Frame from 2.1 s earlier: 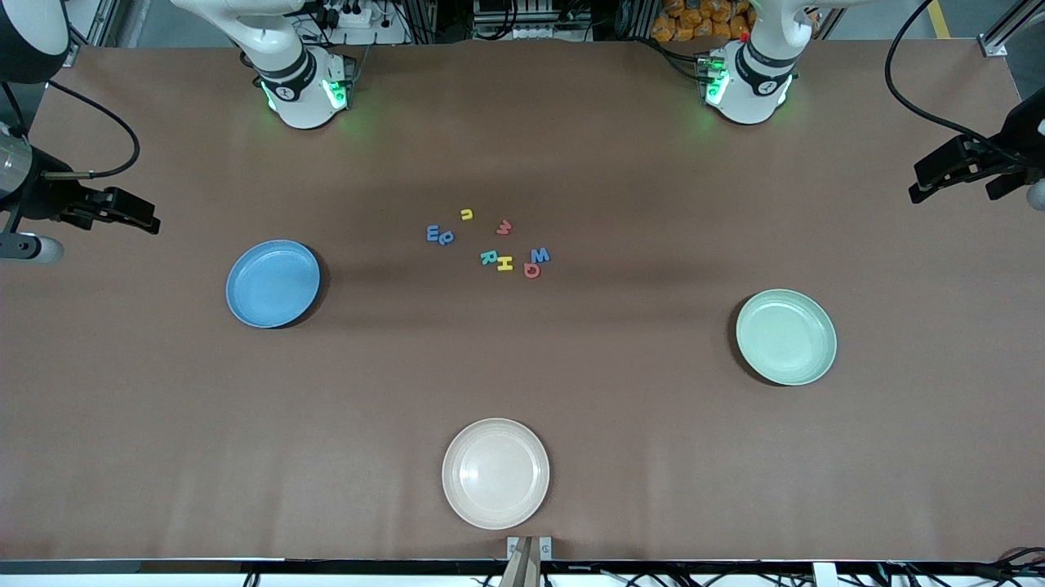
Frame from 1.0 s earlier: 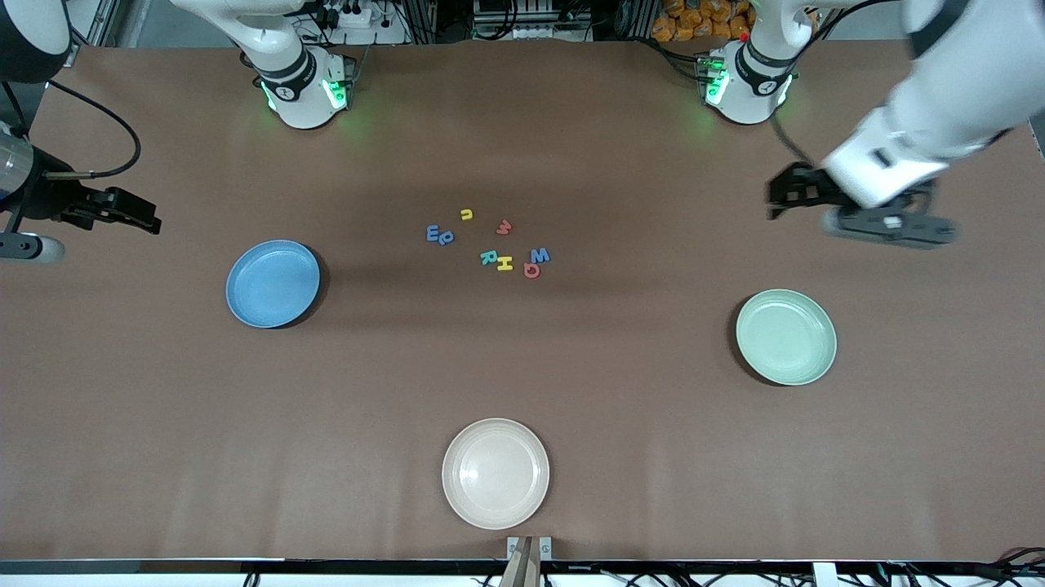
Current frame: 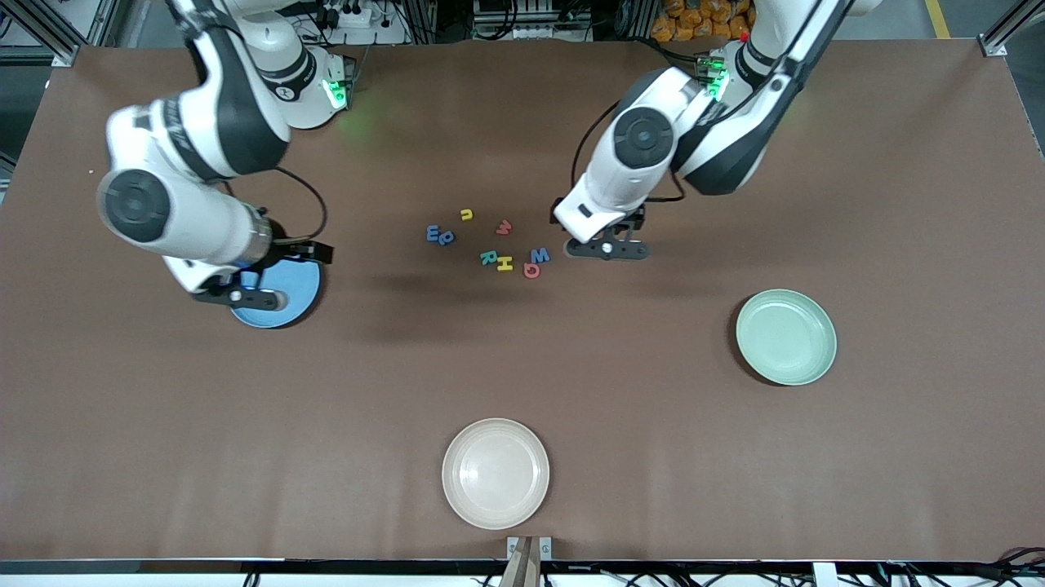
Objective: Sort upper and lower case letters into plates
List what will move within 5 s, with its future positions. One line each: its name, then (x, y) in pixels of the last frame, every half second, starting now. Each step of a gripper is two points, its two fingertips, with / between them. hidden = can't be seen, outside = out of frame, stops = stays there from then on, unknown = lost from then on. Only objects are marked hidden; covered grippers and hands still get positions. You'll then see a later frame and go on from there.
robot's left gripper: (566, 227)/(614, 230) (533, 235)/(576, 230) (522, 247)/(562, 242) (523, 253)/(563, 249) (525, 254)/(565, 250) (525, 256)/(565, 253) (526, 258)/(565, 254) (526, 258)/(564, 255) (534, 263)/(555, 262) (535, 263)/(554, 262) (544, 269)/(563, 267)
robot's right gripper: (275, 252)/(325, 258) (336, 253)/(380, 260) (375, 251)/(416, 257) (397, 244)/(436, 245) (395, 238)/(435, 231) (403, 233)/(442, 224) (410, 230)/(448, 221) (410, 232)/(448, 224) (416, 231)/(448, 223) (417, 232)/(447, 225) (417, 239)/(445, 233)

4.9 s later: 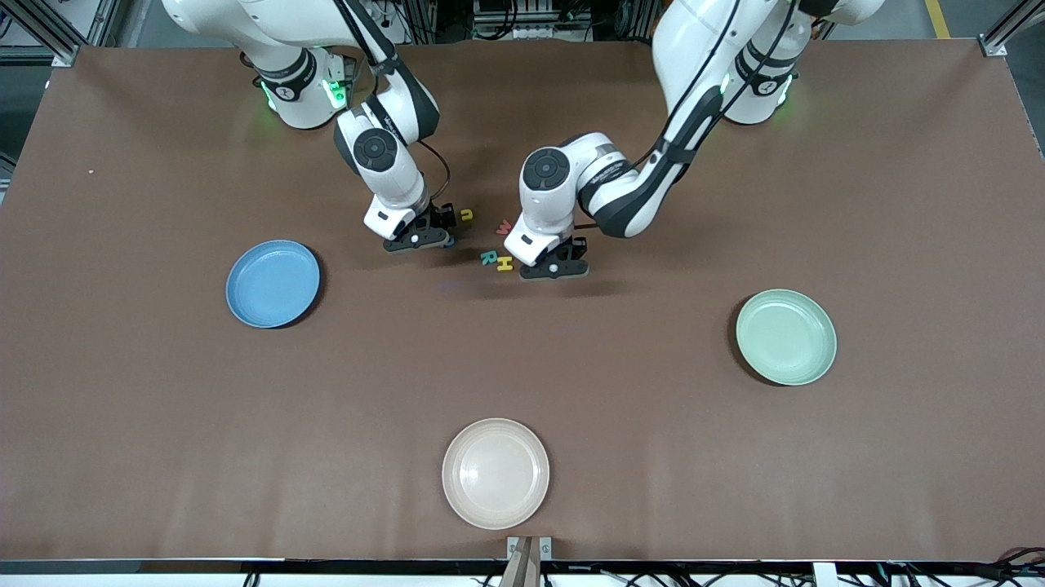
robot's left gripper: (542, 267)/(560, 265) (569, 278)/(590, 274) (642, 302)/(665, 298) (734, 321)/(758, 320) (783, 324)/(806, 324) (777, 336)/(802, 336) (768, 343)/(817, 347) (687, 325)/(735, 332) (605, 297)/(652, 292) (560, 281)/(601, 265) (545, 282)/(582, 260)
robot's right gripper: (416, 238)/(445, 232) (420, 239)/(442, 235) (427, 238)/(439, 236) (423, 238)/(434, 236) (397, 250)/(409, 249) (327, 282)/(340, 280) (286, 292)/(299, 290) (267, 295)/(301, 287) (298, 287)/(342, 286) (366, 254)/(407, 258) (390, 244)/(431, 247)

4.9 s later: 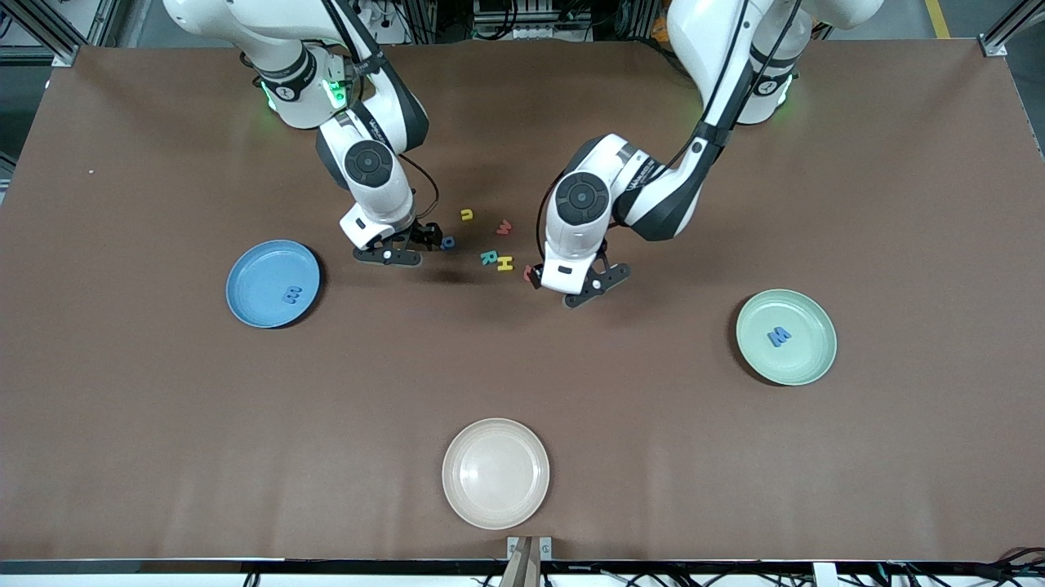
robot's left gripper: (547, 282)/(584, 260) (534, 284)/(567, 260) (523, 291)/(554, 265) (517, 292)/(547, 265) (513, 296)/(541, 269) (511, 290)/(539, 263) (512, 289)/(538, 265) (514, 287)/(531, 271) (526, 293)/(538, 283) (591, 319)/(606, 310) (687, 340)/(705, 334)
robot's right gripper: (387, 243)/(428, 247) (412, 235)/(451, 239) (421, 232)/(459, 235) (426, 237)/(462, 239) (435, 241)/(457, 242) (439, 242)/(454, 243) (426, 246)/(441, 247) (392, 260)/(408, 261) (305, 279)/(321, 278) (257, 290)/(275, 288) (257, 288)/(299, 281)

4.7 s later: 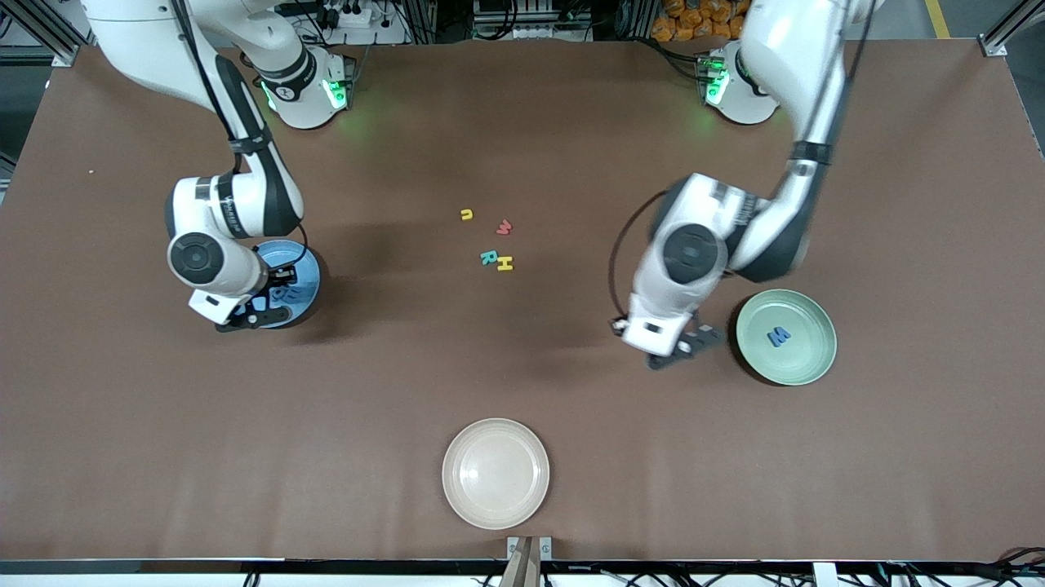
robot's left gripper: (633, 330)/(649, 322) (721, 341)/(738, 336) (760, 333)/(778, 331) (757, 334)/(787, 331) (780, 336)/(831, 332) (839, 281)/(900, 276) (868, 227)/(934, 222) (871, 211)/(938, 206) (874, 210)/(942, 205) (866, 212)/(932, 208) (862, 212)/(928, 209)
robot's right gripper: (258, 288)/(284, 283) (274, 282)/(318, 280) (344, 264)/(387, 269) (412, 224)/(452, 228) (440, 213)/(476, 215) (444, 214)/(480, 215) (448, 214)/(480, 214) (457, 216)/(476, 216) (461, 216)/(473, 216) (451, 226)/(462, 226) (401, 253)/(413, 254)

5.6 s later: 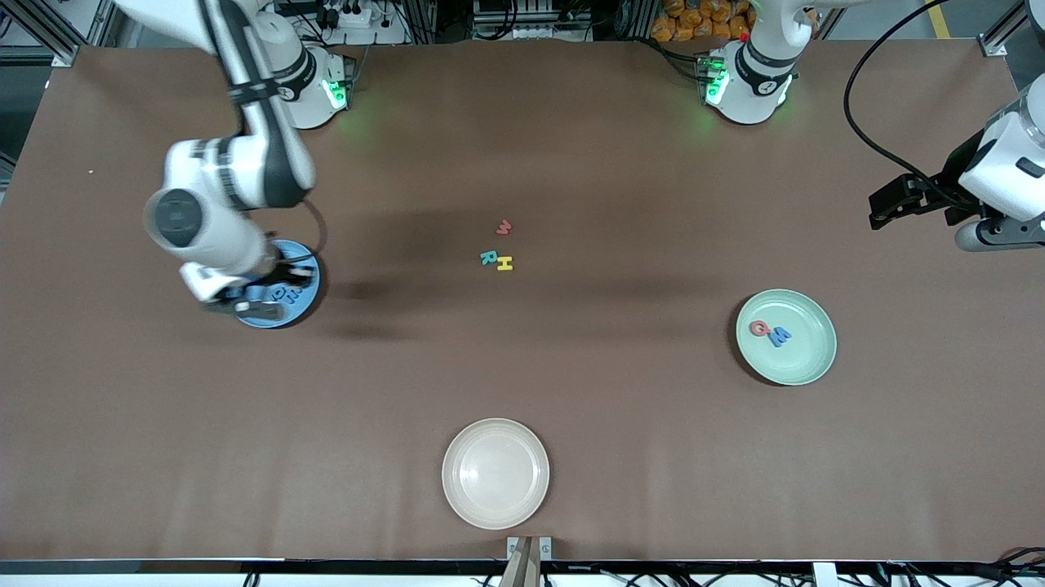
robot's left gripper: (875, 224)/(944, 220) (872, 228)/(941, 223) (765, 239)/(828, 244) (635, 246)/(688, 258) (580, 238)/(631, 242) (546, 242)/(592, 229) (533, 262)/(566, 232) (526, 280)/(540, 240) (518, 283)/(519, 242) (510, 283)/(505, 244) (507, 279)/(502, 241)
robot's right gripper: (291, 281)/(304, 283) (224, 289)/(237, 291) (228, 290)/(241, 292) (240, 294)/(253, 296) (233, 294)/(259, 297) (229, 294)/(269, 299) (244, 294)/(282, 299) (286, 288)/(325, 296) (313, 280)/(352, 290) stops

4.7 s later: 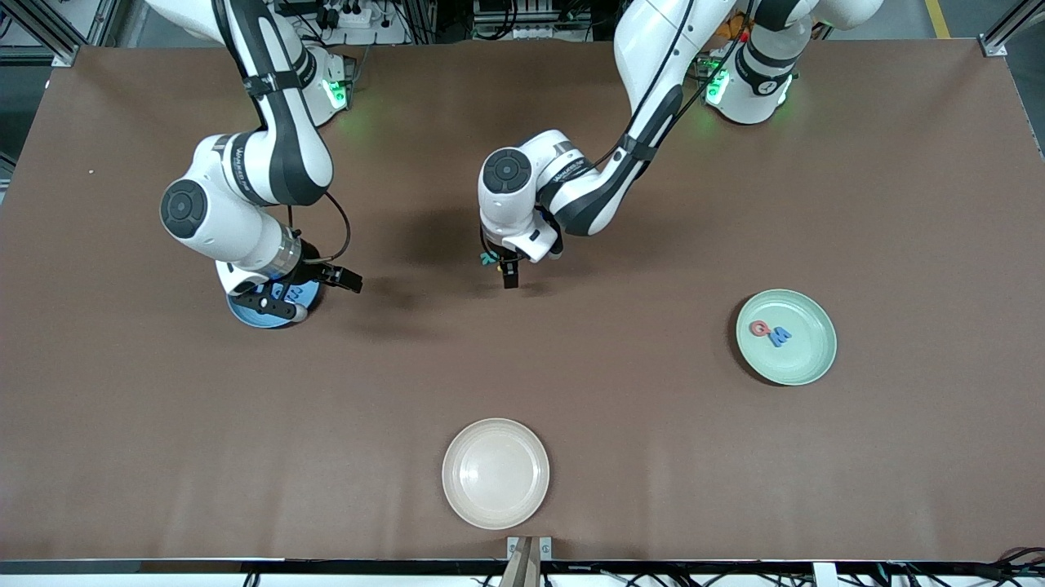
yellow letter H: (505, 263) hidden hidden (505, 263) (505, 263) (505, 263) (508, 265) (536, 285) (564, 306) hidden hidden
robot's left gripper: (509, 280)/(503, 242) (505, 278)/(501, 241) (507, 281)/(504, 244) (502, 281)/(501, 244) (503, 280)/(502, 244) (504, 280)/(503, 247) (502, 273)/(502, 259) (506, 276)/(507, 263) (550, 308)/(554, 294) (632, 326)/(640, 312) (730, 332)/(744, 321)
robot's right gripper: (320, 277)/(359, 287) (320, 279)/(358, 289) (319, 279)/(358, 289) (320, 279)/(358, 289) (320, 279)/(358, 289) (319, 279)/(358, 289) (319, 279)/(358, 289) (320, 280)/(359, 290) (320, 280)/(359, 290) (356, 263)/(398, 270) (448, 218)/(491, 223)

